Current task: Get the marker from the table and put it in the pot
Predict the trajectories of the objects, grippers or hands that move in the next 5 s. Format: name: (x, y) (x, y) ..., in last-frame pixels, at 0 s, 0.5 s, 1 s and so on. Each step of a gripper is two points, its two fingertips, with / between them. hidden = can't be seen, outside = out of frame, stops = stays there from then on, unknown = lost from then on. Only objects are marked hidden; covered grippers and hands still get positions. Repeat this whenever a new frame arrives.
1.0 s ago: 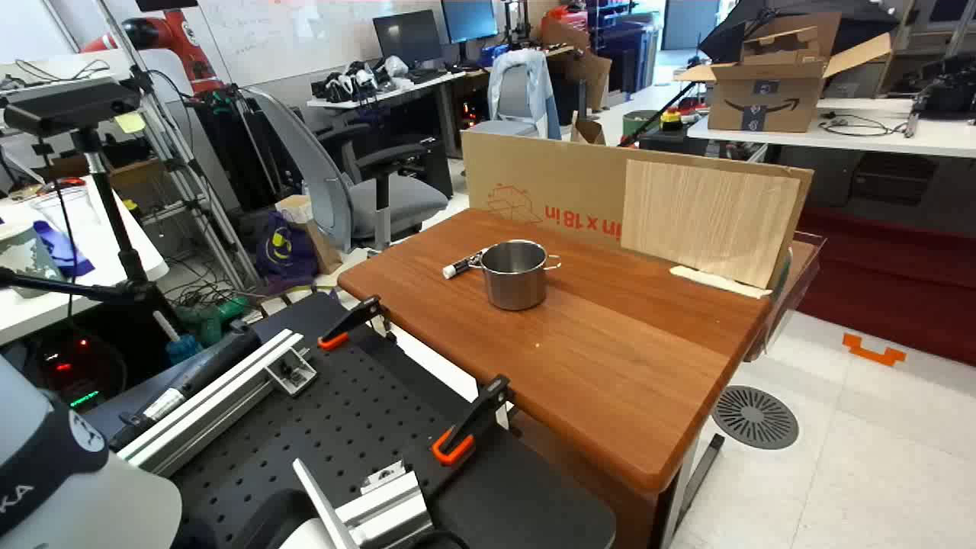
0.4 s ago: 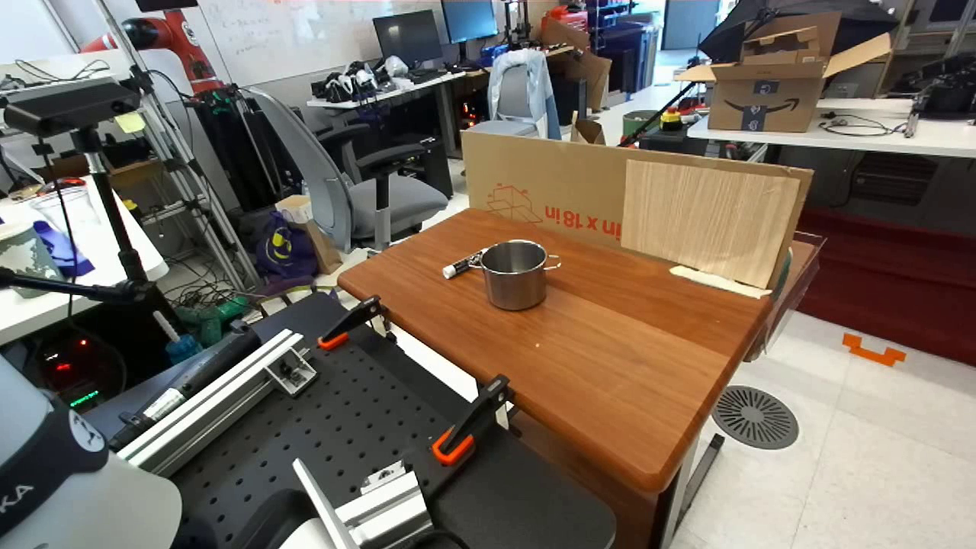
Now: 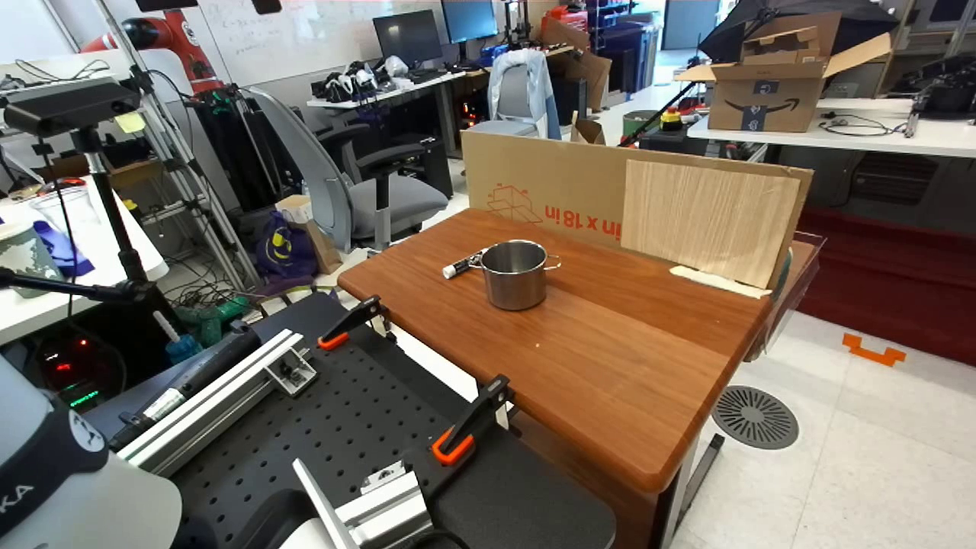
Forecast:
gripper: outside/(273, 12) (376, 52)/(334, 64) (406, 95)/(365, 100) (434, 139)/(396, 137) (462, 180)/(427, 176) (483, 213)/(451, 210) (496, 229)/(465, 228) (508, 241)/(476, 244) (507, 242)/(475, 248) (507, 250)/(477, 255) (502, 256)/(491, 258)

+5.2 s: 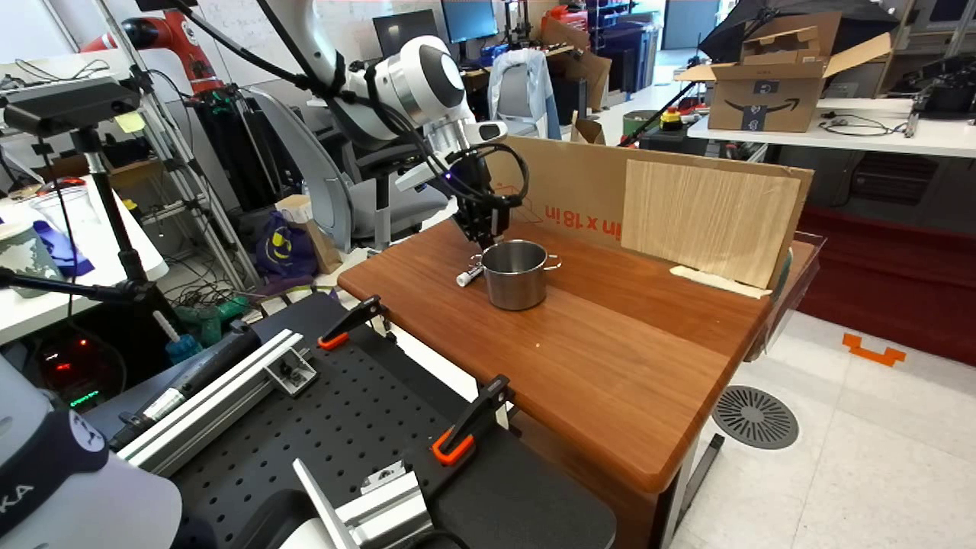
black and white marker: (480, 267) (482, 259) (480, 232) (482, 193) (499, 186) (516, 180) (518, 199) (520, 222) (524, 239) (525, 251) (522, 256)
gripper: (502, 256)/(494, 257) (503, 248)/(496, 250) (500, 220)/(493, 222) (500, 179)/(494, 180) (517, 153)/(513, 154) (533, 160)/(530, 160) (535, 182)/(533, 181) (538, 201)/(535, 200) (542, 218)/(540, 217) (547, 233)/(544, 232) (547, 229)/(537, 227)

